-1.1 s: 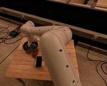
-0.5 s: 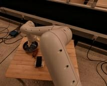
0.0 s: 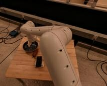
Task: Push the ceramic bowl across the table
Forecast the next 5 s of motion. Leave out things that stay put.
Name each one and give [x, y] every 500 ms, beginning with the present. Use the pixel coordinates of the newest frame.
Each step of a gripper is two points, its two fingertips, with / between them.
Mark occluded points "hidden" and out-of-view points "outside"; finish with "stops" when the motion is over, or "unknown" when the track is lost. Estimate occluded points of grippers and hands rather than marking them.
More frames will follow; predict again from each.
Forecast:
dark ceramic bowl: [30, 47] [30, 47] [30, 47] [30, 47] [30, 47] [30, 47] [30, 47] [30, 47] [29, 50] [27, 52] [25, 55]
robot's right gripper: [30, 47]/[41, 44] [30, 47]/[41, 44] [30, 47]/[41, 44] [29, 47]/[39, 43] [28, 48]/[37, 43] [28, 48]/[36, 42] [28, 49]/[36, 43] [27, 52]/[35, 46] [26, 54]/[34, 47] [25, 57]/[33, 50] [23, 59]/[31, 52]

